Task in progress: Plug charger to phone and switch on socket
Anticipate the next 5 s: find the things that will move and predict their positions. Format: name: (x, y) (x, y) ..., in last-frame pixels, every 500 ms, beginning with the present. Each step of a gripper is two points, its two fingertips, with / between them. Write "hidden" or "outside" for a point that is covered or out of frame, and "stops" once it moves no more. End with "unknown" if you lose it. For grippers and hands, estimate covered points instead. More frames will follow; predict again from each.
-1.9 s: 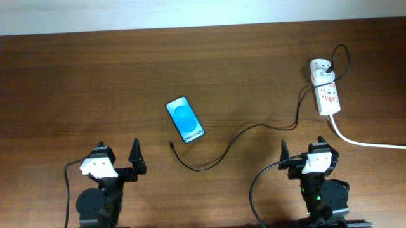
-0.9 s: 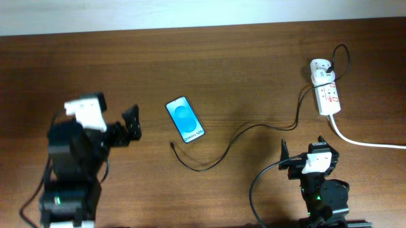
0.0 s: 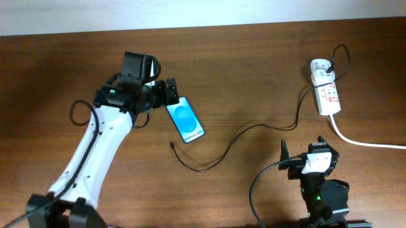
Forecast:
blue-screen Galaxy phone: (185, 120) (185, 120) (185, 120) (185, 120) (185, 120) (184, 120) (182, 122) (183, 116) (184, 109) stops
robot's left gripper: (145, 96)/(175, 91) (155, 106)/(184, 97) (170, 122)/(196, 111) (174, 125)/(196, 114) (176, 133)/(201, 123) (173, 127)/(196, 117) (173, 128)/(193, 119) (175, 123)/(196, 116) (175, 113)/(197, 105) stops
robot's right gripper: (284, 141)/(318, 138) (284, 141)/(318, 138) (284, 141)/(318, 138) (284, 141)/(318, 138) (284, 141)/(318, 138) (284, 141)/(318, 138) (284, 141)/(318, 138) (284, 141)/(318, 138) (298, 137)/(334, 141) (271, 139)/(286, 137) (250, 128)/(256, 144)

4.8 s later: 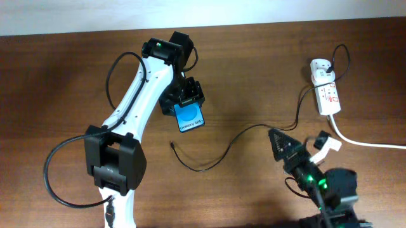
blue-screen Galaxy phone: (186, 107) (186, 107) (187, 108) (187, 108) (190, 104) (195, 97) (174, 115) (178, 115) (177, 116) (157, 107) (133, 101)
robot's left gripper: (178, 113)/(200, 105) (179, 113)/(201, 104) (179, 113)/(201, 104) (180, 114)/(203, 104) (174, 109)/(203, 97) (107, 94)/(112, 76) (146, 116)/(142, 105) (175, 117)/(176, 105) (180, 114)/(181, 112) (158, 102)/(158, 101) (145, 99)/(145, 98)
robot's right gripper: (271, 131)/(279, 139) (201, 120)/(210, 130) (191, 105)/(197, 113) (191, 108)/(192, 110) (193, 105)/(193, 105) (201, 98)/(201, 98) (180, 115)/(180, 116) (181, 115)/(181, 116) (182, 117)/(182, 117) (179, 117)/(190, 127) (178, 145)/(198, 136)

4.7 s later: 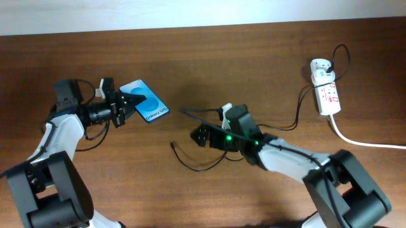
blue-screen Galaxy phone: (144, 101) (126, 100) (121, 105) (132, 103) (164, 88) (179, 78) (172, 79) (171, 79) (171, 79) (173, 79) (176, 80)
black charger cable: (273, 127) (273, 127) (277, 126) (282, 126) (284, 128) (279, 129) stops
robot's left gripper: (145, 99)/(145, 98) (126, 98)/(126, 98) (120, 107)/(119, 107) (128, 104)/(128, 103) (169, 82)/(169, 82) (183, 77)/(183, 77) (171, 77)/(171, 77) (172, 78)/(171, 77) (172, 78)/(172, 77) (172, 78)/(171, 77) (178, 79)/(178, 78)
robot's right gripper: (191, 135)/(212, 139) (168, 164)/(187, 150) (174, 154)/(180, 150) (180, 143)/(180, 143) (200, 127)/(201, 127) (195, 125)/(195, 125) (193, 130)/(194, 130) (194, 136)/(194, 136) (194, 129)/(195, 129) (194, 124)/(194, 124) (192, 124)/(192, 124)

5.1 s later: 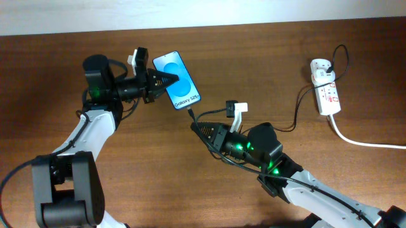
robot's left gripper: (178, 79)/(178, 78) (176, 80)/(176, 79) (176, 80)/(176, 80) (176, 80)/(176, 80) (178, 80)/(178, 79) (178, 81)/(178, 80) (178, 81)/(178, 80) (184, 84)/(184, 84) (183, 83)/(183, 83) (175, 76)/(175, 76) (174, 74)/(174, 73)
robot's right gripper: (192, 125)/(193, 125) (192, 123)/(192, 123) (192, 125)/(193, 125) (192, 125)/(193, 125) (192, 125)/(193, 125) (194, 124)/(194, 124) (193, 122)/(193, 122) (193, 121)/(195, 121) (185, 132)/(192, 130) (201, 123)/(211, 120) (206, 119)/(217, 117)

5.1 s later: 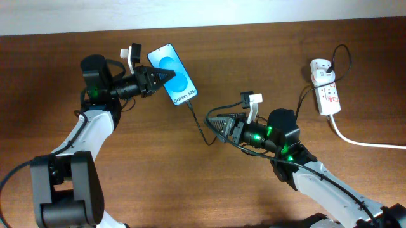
blue-screen Galaxy phone: (173, 74) (172, 74) (172, 76) (172, 78) (174, 81) (176, 84) (181, 87) (183, 89) (185, 89) (190, 91) (235, 111)
black charger cable: (278, 124) (278, 122) (278, 124) (278, 125) (278, 126) (278, 127) (279, 127) (280, 127) (280, 128) (281, 128) (295, 133)
robot's left gripper: (174, 73)/(174, 73) (173, 72)/(173, 71) (173, 75)/(173, 75) (174, 77)/(174, 76) (174, 76)/(174, 76) (179, 83)/(179, 83) (182, 85)/(182, 84) (185, 87)/(185, 87) (185, 87)/(185, 87) (190, 89)/(191, 88) (237, 109)/(238, 109)
robot's right gripper: (206, 120)/(217, 117) (225, 102)/(238, 101) (198, 112)/(217, 100) (188, 117)/(197, 110) (187, 107)/(187, 107) (186, 114)/(190, 111) (175, 128)/(199, 111) (184, 133)/(209, 114) (189, 128)/(216, 108) (196, 125)/(225, 107) (246, 125)/(282, 114)

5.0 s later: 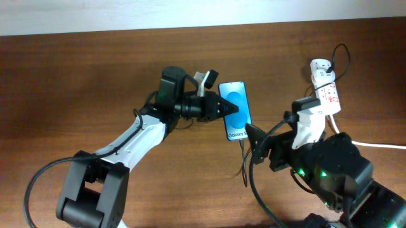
blue-screen Galaxy phone: (235, 111) (223, 114) (216, 118) (214, 121) (209, 118) stops
black charger cable: (295, 133) (291, 134) (288, 135) stops
robot's left gripper: (237, 109)/(238, 109) (222, 111)/(223, 111) (217, 117)/(218, 117) (213, 120)/(221, 113) (206, 119)/(220, 108) (201, 114)/(222, 106) (180, 117)/(204, 108) (65, 70)/(102, 47) (59, 96)/(97, 74) stops
robot's right gripper: (246, 125)/(282, 114) (252, 127)/(290, 117) (254, 132)/(291, 123) (255, 134)/(293, 125) (256, 134)/(294, 124) (256, 137)/(294, 128) (253, 131)/(290, 128) (350, 94)/(350, 94) (339, 86)/(339, 86) (332, 80)/(332, 80) (332, 83)/(332, 83)

